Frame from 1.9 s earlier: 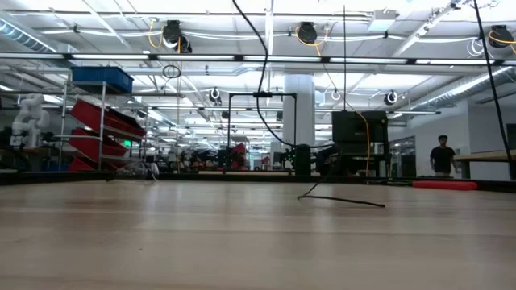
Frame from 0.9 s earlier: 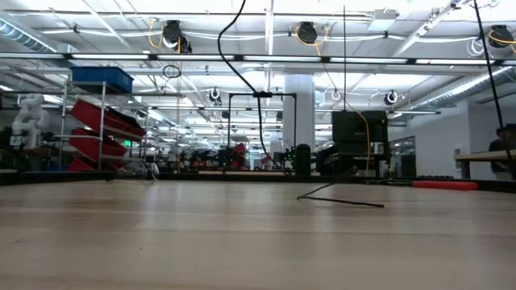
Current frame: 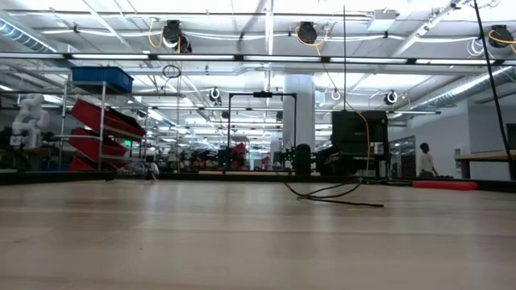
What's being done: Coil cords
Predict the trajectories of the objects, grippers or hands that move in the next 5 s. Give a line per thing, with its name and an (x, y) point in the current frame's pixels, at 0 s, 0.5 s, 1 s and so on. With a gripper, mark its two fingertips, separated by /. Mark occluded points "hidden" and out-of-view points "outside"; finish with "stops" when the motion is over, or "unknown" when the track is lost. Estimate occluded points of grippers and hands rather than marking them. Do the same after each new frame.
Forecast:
black cord: (290, 137) (291, 134) (295, 133) (293, 133) (295, 133) (295, 133) (293, 133) (287, 134) (296, 144) (336, 164) (375, 185)
robot's right gripper: outside outside outside/(262, 5) (223, 20)/(240, 35) (232, 11)/(234, 12) (239, 0)/(240, 2) (238, 4)/(244, 11) (243, 12)/(244, 13) outside outside outside

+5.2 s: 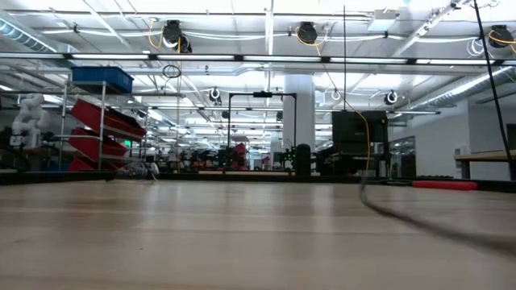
black cord: (391, 193) (245, 130) (223, 121) (212, 134) (199, 135) (202, 135) (195, 131) (190, 130) (190, 133) (210, 147) (222, 153)

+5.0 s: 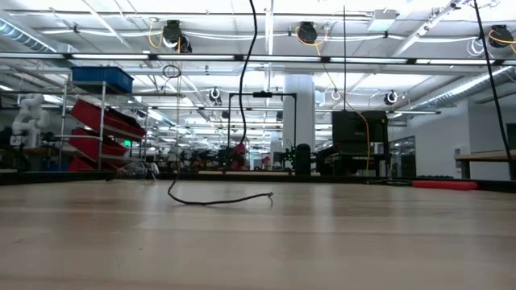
black cord: (222, 153) (246, 153) (242, 153) (239, 153) stops
robot's right gripper: outside outside (256, 33)/(259, 41) (261, 62)/(264, 67) (216, 107)/(221, 109) (218, 105)/(226, 105) (220, 119)/(233, 119) (223, 123)/(229, 123) (224, 121)/(227, 121) (225, 110)/(230, 111) (229, 112)/(234, 113)

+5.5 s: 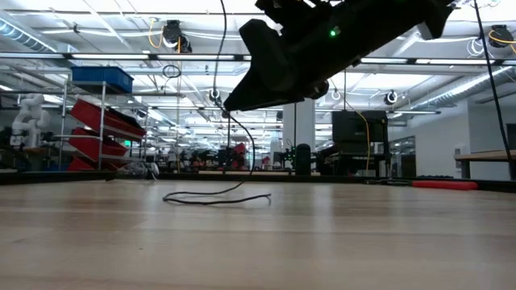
black cord: (236, 153) (237, 153) (237, 153) (237, 153) (237, 153) (236, 153) (267, 163) (298, 173) hidden (263, 87) (208, 113)
robot's right gripper: (229, 107)/(240, 108) (234, 112)/(245, 111) (233, 123)/(239, 122) (233, 124)/(233, 124) (231, 124)/(235, 123) (233, 124)/(233, 124) (247, 73)/(247, 73) outside outside outside outside

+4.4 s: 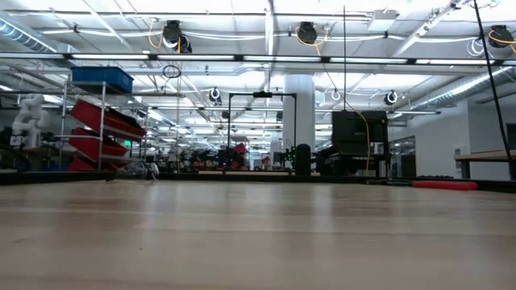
black cord: (260, 85) (223, 108) (182, 133) (190, 148) (200, 153) (211, 155) (211, 147) (202, 133) stops
robot's right gripper: outside outside outside outside outside outside (256, 33)/(258, 43) (247, 62)/(255, 70) (207, 100)/(220, 109) (201, 109)/(210, 116) (192, 95)/(192, 95)

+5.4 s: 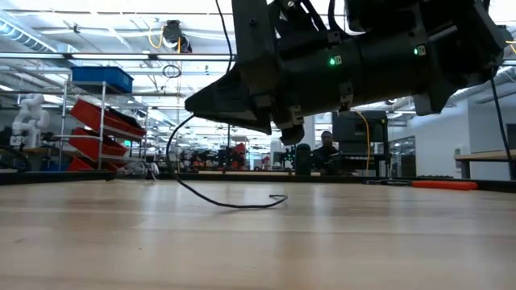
black cord: (198, 135) (196, 135) (214, 119) (262, 80) (310, 40) (283, 32) (247, 39) (224, 47) (214, 48) (216, 56) (264, 44)
robot's right gripper: (191, 107)/(196, 110) (191, 113)/(199, 119) (195, 113)/(196, 113) outside outside outside outside outside outside outside outside

